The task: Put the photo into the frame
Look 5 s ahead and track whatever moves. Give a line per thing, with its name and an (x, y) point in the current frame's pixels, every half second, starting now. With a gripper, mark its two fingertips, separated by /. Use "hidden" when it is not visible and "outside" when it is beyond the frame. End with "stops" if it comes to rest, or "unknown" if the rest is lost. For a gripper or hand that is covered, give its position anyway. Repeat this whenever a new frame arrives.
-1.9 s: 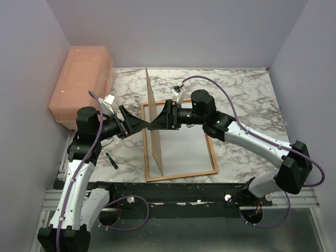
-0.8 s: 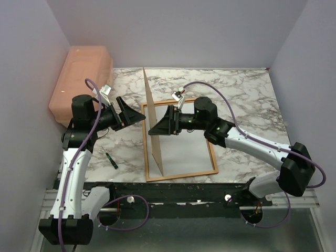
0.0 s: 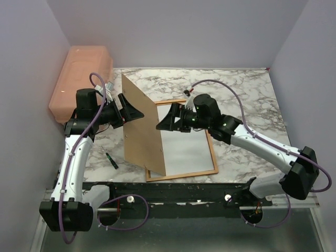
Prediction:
brown backing board: (142, 128) (142, 129) (146, 130) (152, 127) (155, 132) (162, 135) (171, 139) (175, 139) (176, 138) (177, 139) (178, 141)
robot's left gripper: (132, 120)/(143, 114) (132, 122)/(134, 121) (132, 126)/(133, 126) (135, 123)/(136, 123) (138, 128)/(138, 128) (143, 130)/(144, 130) (156, 133)/(156, 133) (158, 131)/(158, 131) (161, 131)/(161, 131) (161, 135)/(163, 133) (154, 139)/(163, 135)
robot's right gripper: (157, 126)/(170, 128) (198, 130)/(215, 134) (205, 143)/(216, 144) (208, 147)/(212, 148) (206, 155)/(216, 157) (199, 151)/(214, 156) (201, 147)/(214, 154) (201, 143)/(213, 152) stops

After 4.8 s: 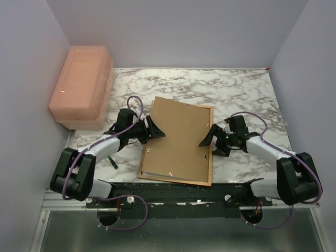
brown backing board: (178, 140) (178, 141) (177, 143) (178, 142) (179, 142) (179, 144) (176, 147) stops
robot's left gripper: (157, 138)/(164, 134) (151, 140)/(163, 138) (141, 139)/(156, 138) (137, 147)/(151, 143) (147, 146)/(158, 141) (146, 149)/(157, 146) (142, 159)/(154, 155) stops
robot's right gripper: (200, 145)/(212, 153) (199, 145)/(211, 153) (200, 145)/(212, 153) (201, 147)/(213, 154) (200, 146)/(213, 153) (196, 150)/(212, 153) (195, 151)/(212, 153) (198, 153)/(214, 155) (203, 156)/(214, 158) (208, 156)/(213, 157) (209, 156)/(213, 157)

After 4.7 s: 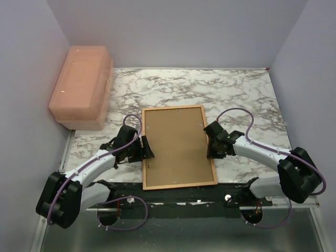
robot's left gripper: (143, 159)/(153, 156) (139, 160)/(152, 156) (140, 161)/(151, 158) (143, 164)/(153, 162) (145, 164)/(149, 164) (141, 166)/(152, 165) (143, 167)/(151, 167) (145, 166)/(146, 166) (141, 168)/(152, 167) (144, 169)/(157, 168) (144, 169)/(157, 168)
robot's right gripper: (209, 156)/(213, 156) (202, 153)/(216, 156) (198, 153)/(214, 157) (197, 153)/(213, 157) (197, 153)/(213, 157) (197, 153)/(213, 157) (197, 154)/(213, 157) (197, 154)/(213, 157) (198, 153)/(215, 157) (196, 153)/(213, 156) (197, 133)/(214, 137)

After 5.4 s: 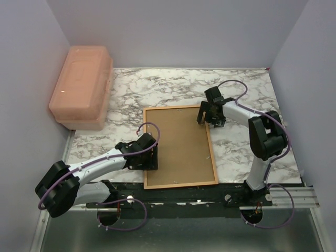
brown backing board: (177, 146) (178, 146) (180, 148) (183, 154) (184, 155) (184, 155) (184, 155) (185, 155) (185, 156) (185, 155) (181, 151)
wooden picture frame: (177, 146) (178, 146) (180, 148) (183, 154) (184, 155) (184, 155) (184, 155) (185, 155) (185, 156) (185, 155) (181, 151)
robot's left gripper: (145, 169)/(157, 168) (145, 168)/(158, 168) (145, 168)/(158, 168) (148, 173)/(160, 173) (145, 156)/(160, 154) (150, 135)/(163, 133) (152, 131)/(162, 130) (156, 128)/(156, 128) (148, 129)/(160, 127) (148, 151)/(160, 148) (151, 159)/(162, 156)
robot's right gripper: (200, 122)/(214, 126) (201, 123)/(208, 125) (208, 125)/(209, 125) (216, 135)/(218, 136) (208, 138)/(224, 143) (207, 141)/(222, 146) (206, 141)/(222, 146) (206, 141)/(222, 146) (207, 140)/(223, 145) (206, 148)/(221, 154) (195, 133)/(211, 136)

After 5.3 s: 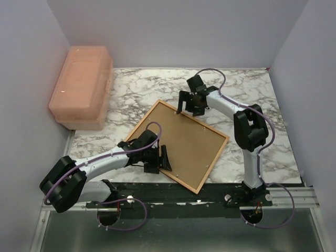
brown backing board: (177, 145) (177, 146) (175, 147) (171, 145) (173, 142) (174, 142) (177, 141) (180, 141) (184, 142) (187, 143) (187, 143)
wooden picture frame: (177, 145) (177, 146) (175, 147) (171, 145) (173, 142) (174, 142) (177, 141) (180, 141) (184, 142) (187, 143) (187, 143)
robot's left gripper: (160, 171)/(171, 169) (168, 166)/(178, 163) (157, 152)/(167, 148) (135, 136)/(148, 132) (123, 142)/(137, 136) (123, 145)/(137, 139) (131, 150)/(143, 145) (135, 160)/(148, 156) (142, 164)/(154, 160) stops
robot's right gripper: (177, 113)/(192, 116) (190, 121)/(207, 123) (208, 155)/(224, 159) (212, 156)/(214, 156) (218, 145)/(220, 145) (209, 143)/(226, 148) (203, 146)/(219, 151) (206, 143)/(223, 146) (217, 142)/(231, 147) (229, 144)/(230, 144) (225, 142)/(232, 145)

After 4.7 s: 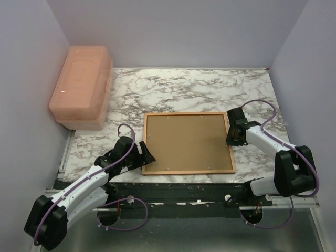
brown backing board: (187, 143) (186, 143) (185, 144) (186, 145) (190, 146) (194, 147) (195, 148) (197, 147) (197, 147) (196, 147) (186, 145)
wooden picture frame: (187, 143) (186, 143) (185, 144) (186, 145) (190, 146) (194, 147) (195, 148) (197, 147) (197, 147) (196, 147) (186, 145)
robot's left gripper: (143, 165)/(155, 160) (142, 166)/(156, 162) (137, 154)/(151, 149) (135, 142)/(147, 138) (135, 137)/(146, 135) (148, 146)/(159, 144) (146, 145)/(158, 143) (153, 142)/(154, 142) (151, 143)/(154, 143) (147, 148)/(159, 146) (151, 157)/(164, 155)
robot's right gripper: (229, 144)/(230, 144) (217, 141)/(232, 146) (214, 143)/(229, 149) (213, 144)/(228, 151) (212, 144)/(227, 151) (215, 134)/(231, 141) (217, 136)/(233, 143) (217, 136)/(233, 144) (217, 136)/(233, 143) (228, 132)/(243, 142) (228, 136)/(241, 147)

